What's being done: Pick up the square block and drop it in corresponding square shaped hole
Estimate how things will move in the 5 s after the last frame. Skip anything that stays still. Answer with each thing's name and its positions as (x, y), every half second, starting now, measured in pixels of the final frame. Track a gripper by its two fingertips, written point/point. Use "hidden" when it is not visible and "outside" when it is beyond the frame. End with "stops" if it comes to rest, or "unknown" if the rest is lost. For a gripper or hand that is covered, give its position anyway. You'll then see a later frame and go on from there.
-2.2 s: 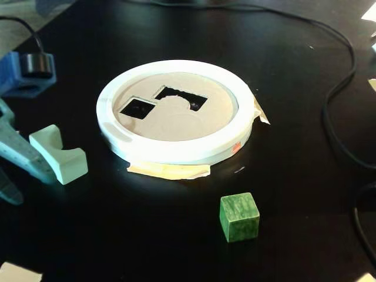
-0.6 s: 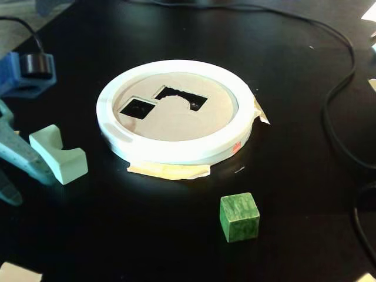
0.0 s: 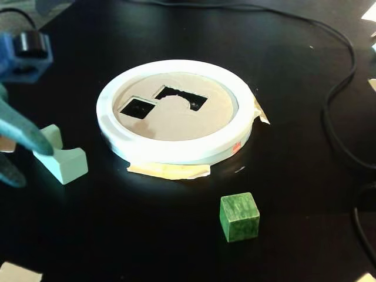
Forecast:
green wooden cube: (240, 217) (240, 217) (240, 217) (240, 217) (240, 217) (240, 217) (233, 219) (222, 221) (217, 221) stops
gripper: (39, 192)/outside (58, 121)/(18, 163) (155, 135)/(128, 182) (208, 187)/(213, 233) (200, 204)/(208, 249) (202, 209)/(213, 253) (200, 210)/(208, 239) (195, 215)/(200, 236) (190, 214)/(195, 235) (184, 179)/(189, 200) (187, 203)/(191, 224)

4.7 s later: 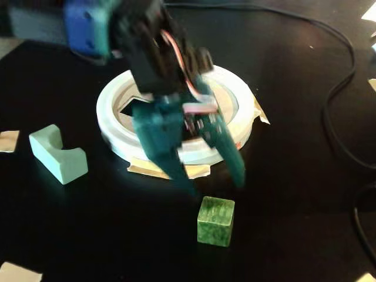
green wooden cube: (216, 221) (216, 221) (214, 221) (205, 203) (176, 142) (161, 84) (147, 46) (124, 73) (128, 97) (134, 99) (138, 101)
gripper: (187, 187)/(192, 207) (187, 202)/(190, 224) (185, 208)/(187, 227) (178, 202)/(180, 219) (150, 139)/(148, 154) (148, 61)/(144, 74) (127, 44)/(121, 54) (103, 68)/(98, 76) (104, 89)/(100, 97) (114, 91)/(109, 100) (115, 91)/(104, 111)

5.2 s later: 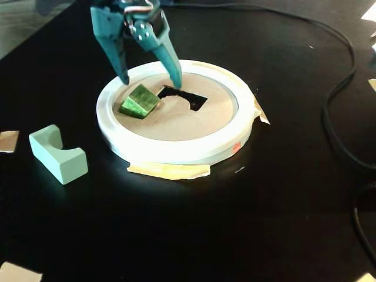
gripper: (117, 84)/(106, 106) (125, 87)/(111, 111) (105, 88)/(90, 110) (116, 89)/(100, 111) (127, 94)/(111, 117) (124, 105)/(107, 127) (117, 105)/(100, 126) (112, 49)/(90, 75) (45, 89)/outside (16, 151)/outside (25, 187)/outside

